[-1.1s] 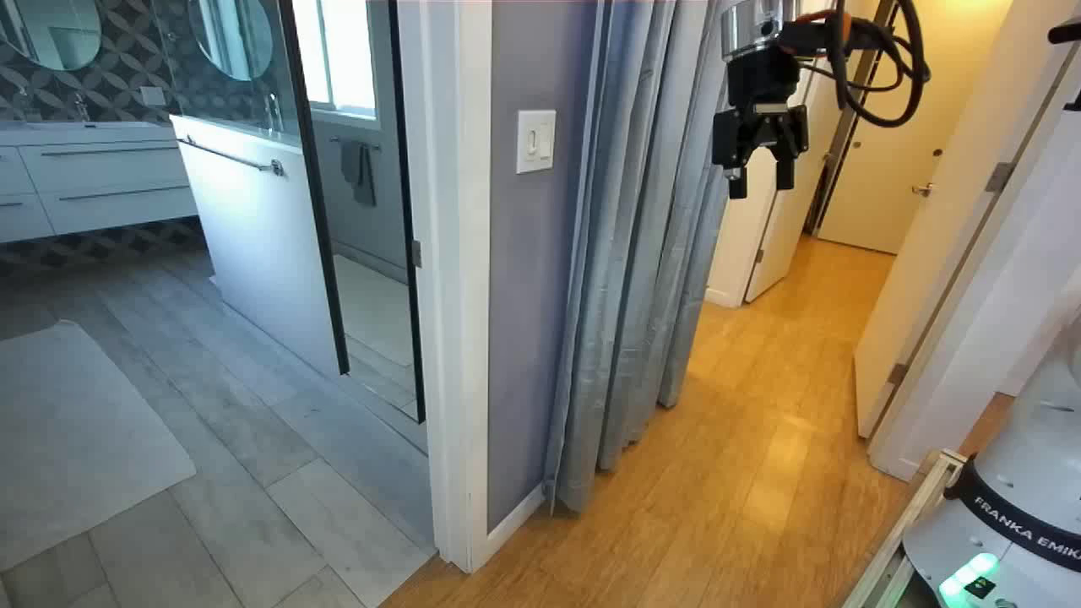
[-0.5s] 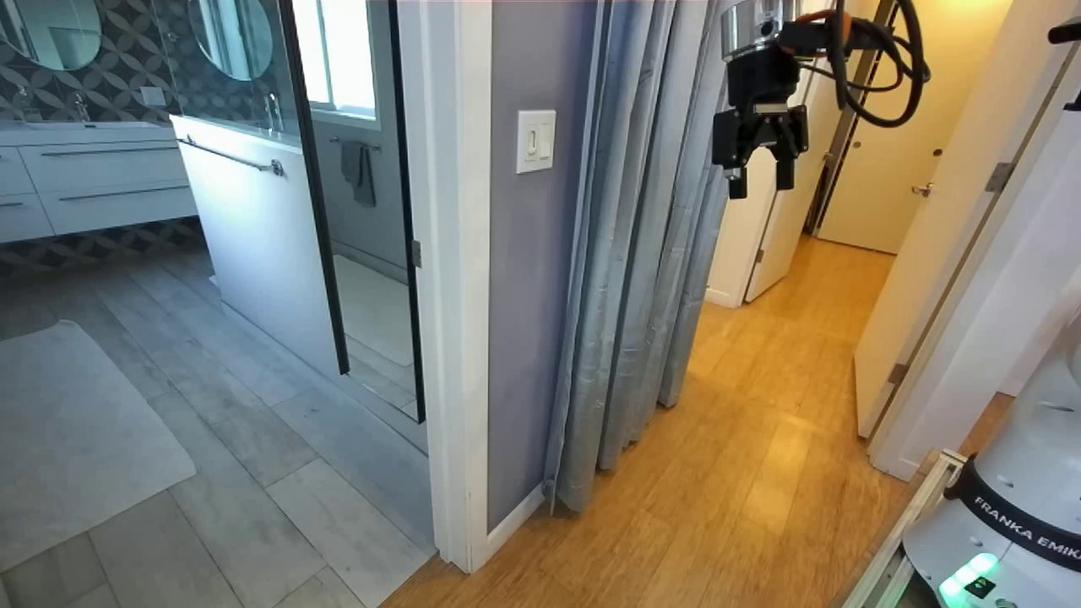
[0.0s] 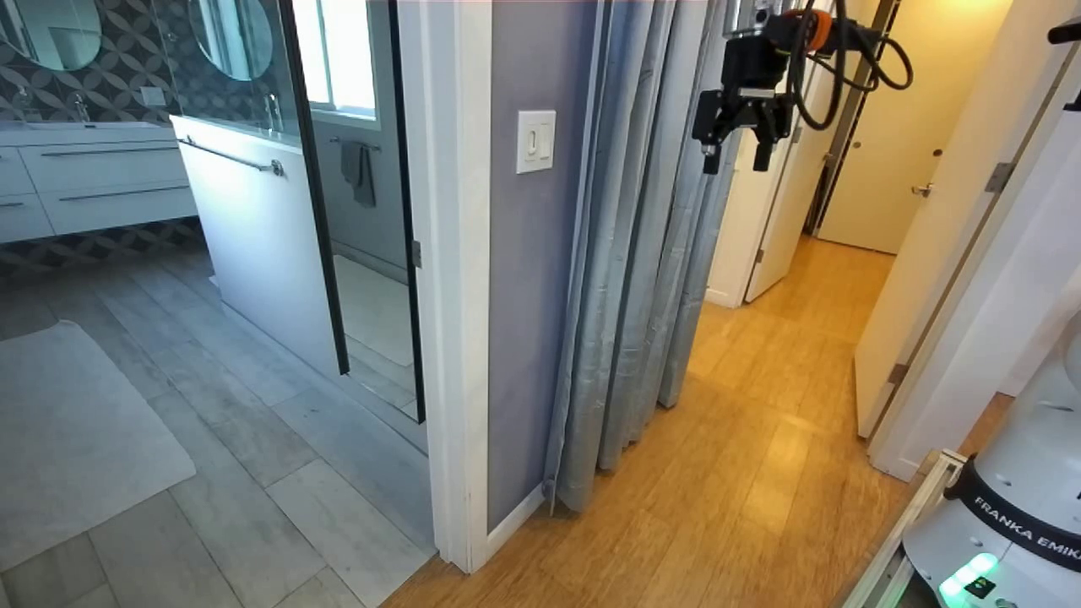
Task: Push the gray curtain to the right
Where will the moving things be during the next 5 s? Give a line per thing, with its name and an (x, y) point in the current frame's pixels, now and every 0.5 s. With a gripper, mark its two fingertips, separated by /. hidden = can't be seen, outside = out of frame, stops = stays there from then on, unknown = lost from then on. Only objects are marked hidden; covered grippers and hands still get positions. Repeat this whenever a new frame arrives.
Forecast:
gray curtain: (642, 230) (642, 230) (642, 230) (642, 230) (642, 230) (645, 230) (647, 230) (654, 231) (662, 235) (676, 225) (673, 225)
gripper: (760, 170)/(713, 172) (722, 103)/(675, 93) (689, 64)/(645, 52) (674, 58)/(631, 43) (624, 43)/(587, 23) (614, 39)/(594, 30) (625, 39)/(624, 38) (641, 37)/(640, 36) (671, 32)/(670, 32) (696, 23)/(695, 22) (675, 27)/(674, 26)

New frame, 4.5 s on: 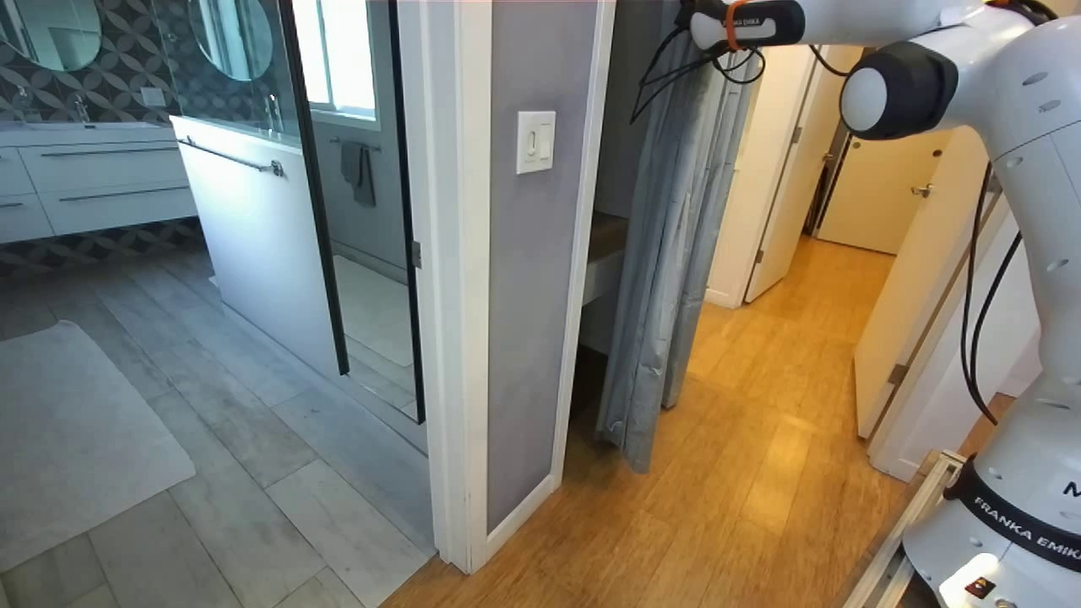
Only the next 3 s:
gray curtain: (677, 225) (673, 225) (668, 226) (663, 226) (657, 224) (648, 226) (643, 229)
gripper: (696, 23)/(695, 22) (675, 27)/(674, 26) (678, 25)/(677, 25) (663, 52)/(645, 43) (649, 65)/(614, 49) (642, 77)/(603, 64) (649, 75)/(605, 67)

